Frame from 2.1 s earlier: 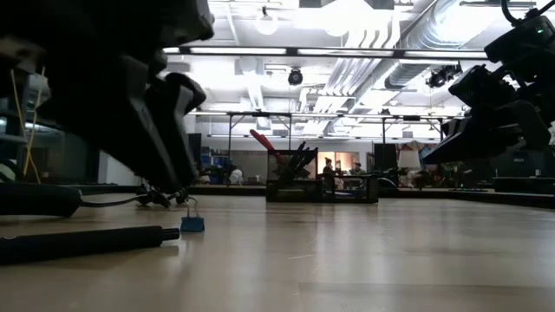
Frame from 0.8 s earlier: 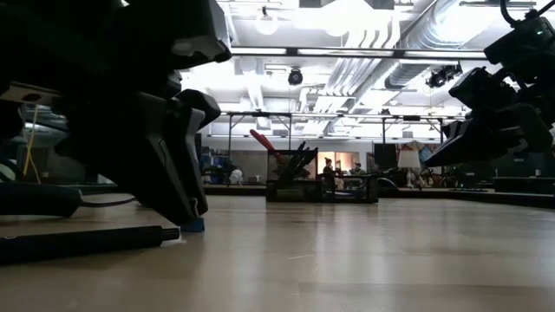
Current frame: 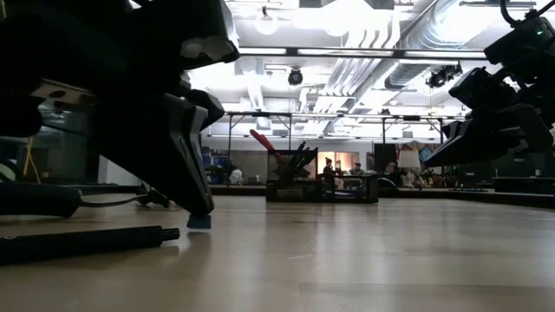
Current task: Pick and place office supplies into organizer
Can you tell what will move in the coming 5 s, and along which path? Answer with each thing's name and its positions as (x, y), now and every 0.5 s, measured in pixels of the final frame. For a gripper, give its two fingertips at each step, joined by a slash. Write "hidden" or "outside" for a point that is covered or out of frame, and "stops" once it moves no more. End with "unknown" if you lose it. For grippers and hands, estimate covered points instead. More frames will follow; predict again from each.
blue binder clip: (199, 218) (240, 197) (302, 153) (303, 137) (296, 149) (299, 168) hidden hidden hidden hidden hidden
black mesh desk organizer: (317, 182) (317, 182) (317, 182) (317, 182) (317, 182) (317, 182) (306, 183) stops
robot's left gripper: (241, 204)/(241, 204) (266, 191)/(266, 191) (313, 148)/(313, 148) (306, 130)/(306, 130) (298, 140)/(298, 140) (301, 161)/(301, 161) (302, 167)/(302, 167) (303, 170)/(303, 170) (299, 169)/(300, 170) (289, 154)/(294, 155) (253, 107)/(256, 106)

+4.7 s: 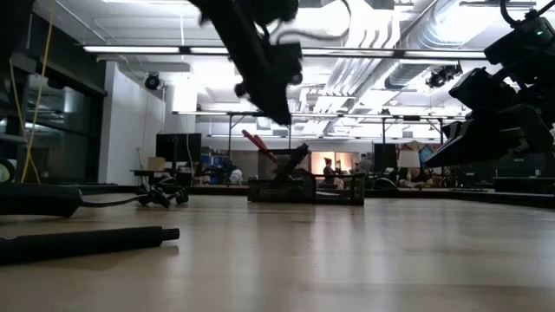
robot's left gripper: (284, 125)/(289, 126) (250, 98)/(255, 95) (221, 79)/(227, 74) (161, 110)/(168, 103) (151, 156)/(159, 149) (136, 184)/(145, 177) (103, 251)/(109, 250) (115, 247)/(122, 247) (134, 216)/(141, 214) (175, 209)/(184, 208) (203, 204)/(212, 202)
robot's right gripper: (426, 165)/(426, 165) (427, 167)/(427, 167) (427, 167)/(427, 167) (429, 169)/(429, 169) (429, 171)/(429, 171) (433, 175)/(432, 175) stops

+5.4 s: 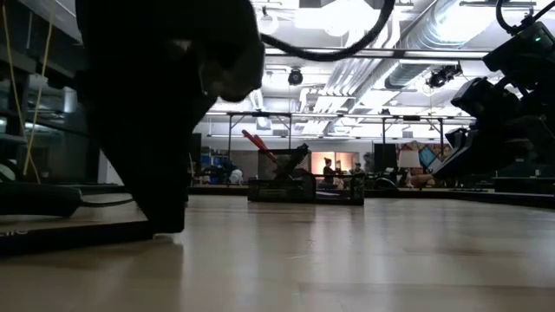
black pen: (77, 237) (80, 235) (83, 233) (89, 228) (125, 202) (210, 147) (281, 101) (344, 101) (338, 100) (307, 95) (293, 103)
robot's left gripper: (209, 224)/(218, 224) (208, 233)/(217, 234) (208, 236)/(210, 236) (237, 212)/(238, 212) (269, 173)/(269, 173) (294, 82)/(294, 82) (319, 58)/(319, 58) (381, 56)/(381, 56) (346, 64)/(346, 64) (310, 62)/(310, 62) (292, 67)/(292, 67)

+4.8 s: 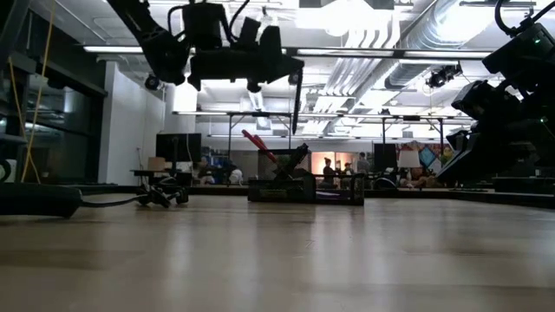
black pen: (297, 98) (286, 111) (290, 136) (290, 139) (289, 148) (287, 158) (285, 165) stops
robot's left gripper: (299, 63)/(299, 63) (288, 79)/(288, 79) (294, 102)/(294, 102) (294, 107)/(294, 107) (294, 107)/(296, 106) (301, 85)/(304, 82) (299, 70)/(299, 69) (250, 72)/(250, 72) (198, 66)/(198, 66) (174, 72)/(174, 72) (162, 65)/(162, 65)
robot's right gripper: (437, 181)/(437, 181) (437, 181)/(437, 181) (437, 181)/(437, 181) (437, 182)/(437, 182) (437, 181)/(437, 181) (437, 181)/(437, 181) (437, 181)/(437, 181) (437, 182)/(437, 182) (437, 181)/(437, 181) (437, 181)/(437, 181) (426, 165)/(426, 165)

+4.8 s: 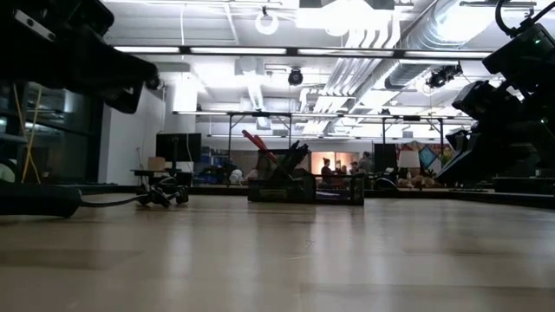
robot's left gripper: (166, 71)/(166, 71) (154, 56)/(154, 56) (141, 51)/(141, 51) (129, 55)/(129, 55) (122, 46)/(121, 46) stops
robot's right gripper: (437, 181)/(437, 181) (410, 110)/(410, 110) (428, 72)/(428, 72) (448, 67)/(448, 67) stops

